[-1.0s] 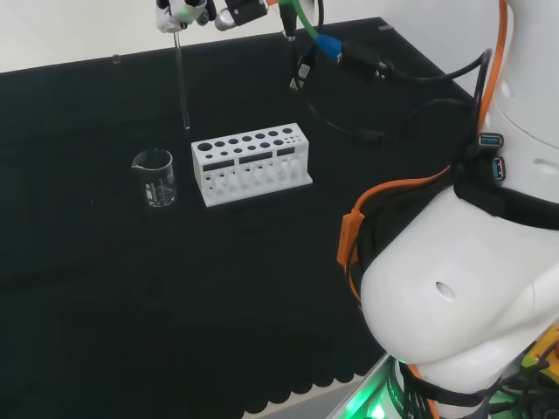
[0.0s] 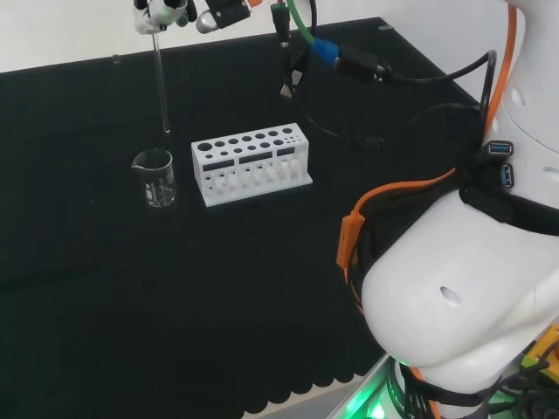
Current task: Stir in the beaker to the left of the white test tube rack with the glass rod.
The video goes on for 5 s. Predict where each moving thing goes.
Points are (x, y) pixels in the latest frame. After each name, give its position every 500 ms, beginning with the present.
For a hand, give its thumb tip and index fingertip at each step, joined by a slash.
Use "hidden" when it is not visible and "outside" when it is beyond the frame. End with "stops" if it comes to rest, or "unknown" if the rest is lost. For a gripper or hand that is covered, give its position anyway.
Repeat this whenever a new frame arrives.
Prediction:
glass stirring rod: (161, 75) (142, 88) (133, 105) (135, 111) (145, 103) (148, 117) (144, 134) (137, 144) (148, 134) (166, 131) (155, 141)
black and white robot hand: (160, 20)/(150, 28) (141, 32)/(131, 42) (132, 51)/(121, 61) (134, 57)/(123, 68) (143, 49)/(132, 59) (146, 63)/(135, 74) (142, 82)/(131, 93) (133, 93)/(122, 105) (149, 83)/(138, 94) (170, 80)/(160, 92) (156, 90)/(145, 102)

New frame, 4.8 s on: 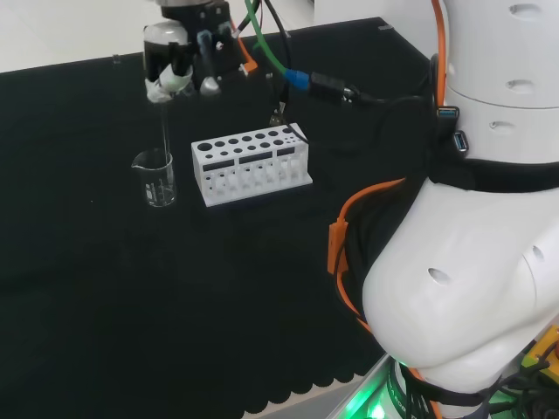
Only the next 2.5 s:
glass stirring rod: (165, 136) (140, 148) (134, 147) (149, 137) (158, 133) (154, 133)
black and white robot hand: (169, 85)/(158, 97) (135, 98)/(125, 110) (127, 97)/(116, 109) (146, 87)/(135, 99) (158, 82)/(147, 94) (156, 82)/(144, 93)

